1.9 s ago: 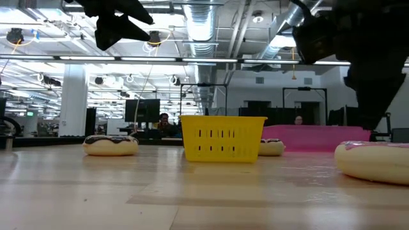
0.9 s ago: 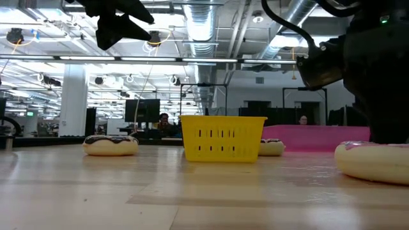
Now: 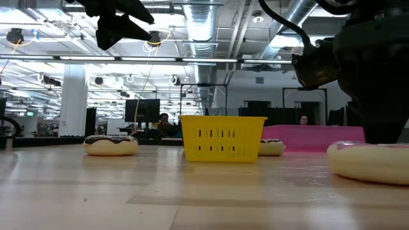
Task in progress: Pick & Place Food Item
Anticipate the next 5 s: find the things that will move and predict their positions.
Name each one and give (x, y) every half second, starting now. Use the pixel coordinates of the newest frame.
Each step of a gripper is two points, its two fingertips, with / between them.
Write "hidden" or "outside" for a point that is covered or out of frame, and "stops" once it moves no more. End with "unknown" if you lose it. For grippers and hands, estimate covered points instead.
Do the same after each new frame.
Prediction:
pink frosted donut: (385, 163) (376, 162) (362, 149) (291, 111) (232, 82) (226, 92) (223, 103) (221, 113) (220, 123) (219, 127) (219, 133)
robot's left gripper: (151, 38)/(153, 23) (151, 38)/(153, 23) (151, 38)/(153, 23) (151, 38)/(153, 23) (151, 38)/(153, 23) (150, 42)/(152, 28) (151, 45)/(153, 32) stops
robot's right gripper: (376, 161)/(378, 164) (368, 160)/(371, 163) (353, 148)/(357, 152) (285, 99)/(293, 107) (232, 83)/(240, 90) (228, 92)/(235, 97) (221, 108)/(227, 113) (222, 124)/(229, 127) (218, 122)/(224, 126) stops

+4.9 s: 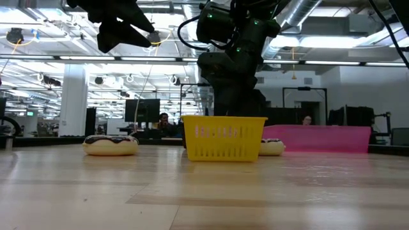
robot's left gripper: (151, 45)/(153, 32) (151, 45)/(153, 32) (151, 45)/(153, 32) (153, 42)/(155, 29) (155, 39)/(157, 25) stops
robot's right gripper: (217, 122)/(227, 127) (215, 116)/(225, 121) (245, 122)/(254, 121) (256, 120)/(266, 119) (261, 125)/(272, 126) (262, 136)/(274, 138) (260, 136)/(272, 138) (260, 136)/(271, 138) (269, 146)/(280, 147) (263, 145)/(274, 147) (266, 146)/(272, 147)

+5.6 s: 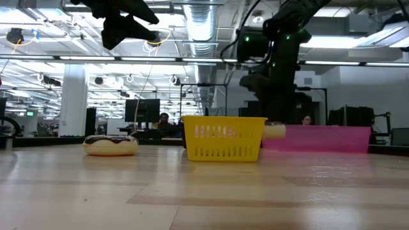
pink frosted donut: (219, 133) (219, 133) (219, 133) (219, 133) (219, 133) (219, 135) (219, 139) stops
chocolate donut with white drizzle: (265, 130) (252, 93) (227, 94) (224, 103) (221, 105) (219, 108) (218, 114) (217, 118) stops
robot's left gripper: (156, 37)/(158, 23) (155, 38)/(157, 24) (156, 37)/(158, 23) (156, 37)/(158, 23) (156, 37)/(158, 23) (156, 37)/(158, 23) (156, 37)/(158, 23) (156, 37)/(158, 23) (156, 37)/(158, 23) (144, 53)/(146, 41) (104, 104)/(109, 100)
robot's right gripper: (267, 129)/(273, 130) (255, 95)/(261, 99) (230, 93)/(236, 97) (228, 105)/(234, 108) (224, 104)/(231, 107) (223, 103)/(234, 109) (225, 102)/(237, 108) (218, 101)/(230, 107) (218, 101)/(230, 107) (222, 86)/(234, 92) (236, 73)/(247, 79)

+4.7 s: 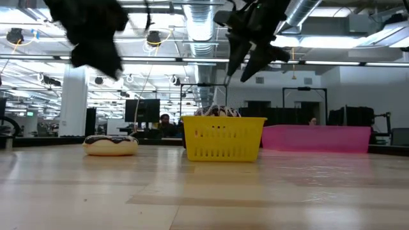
chocolate donut with pink drizzle: (111, 146) (111, 146) (123, 146) (135, 138) (146, 131) (157, 124) (187, 107) (216, 90) (220, 94) (223, 106) (224, 104)
robot's left gripper: (123, 77)/(127, 69) (95, 130)/(98, 130) (108, 135)/(113, 134) (117, 131)/(123, 129) (118, 152)/(122, 153) (153, 127)/(154, 126) (181, 77)/(181, 75) (216, 85)/(218, 85) (214, 89)/(216, 89) (216, 104)/(219, 105) (213, 105)/(219, 108)
robot's right gripper: (229, 76)/(241, 81) (237, 72)/(248, 78) (244, 70)/(256, 76) (243, 69)/(255, 75) (243, 68)/(255, 74) (253, 67)/(265, 72) (282, 40)/(294, 45) (293, 41)/(305, 46) (305, 35)/(317, 40) (313, 32)/(325, 37) (316, 31)/(328, 36)

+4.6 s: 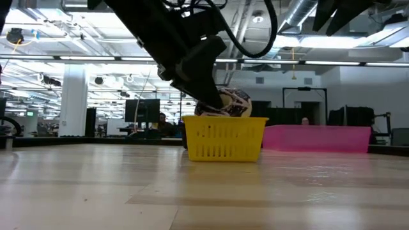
chocolate donut with pink drizzle: (224, 109) (224, 103) (226, 107) (229, 121) stops
robot's left gripper: (216, 104)/(220, 105) (211, 105)/(217, 108) (210, 93)/(216, 96) (207, 76)/(215, 76) (160, 60)/(164, 48) (132, 53)/(130, 43) (116, 68)/(110, 60) (109, 59)/(103, 48) (112, 75)/(106, 66) (112, 87)/(106, 79) (111, 89)/(106, 81)
robot's right gripper: (314, 32)/(326, 36) (316, 31)/(328, 36) (315, 31)/(327, 35) (316, 28)/(327, 33) (317, 13)/(328, 21) outside/(318, 3) outside/(298, 10) (285, 8)/(296, 18) outside/(267, 5) outside outside/(309, 9)

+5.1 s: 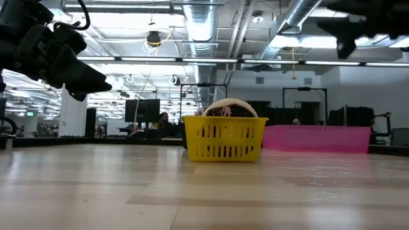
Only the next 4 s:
robot's right gripper: (326, 5)/(317, 21) (330, 43)/(321, 55) (329, 48)/(320, 59) stops

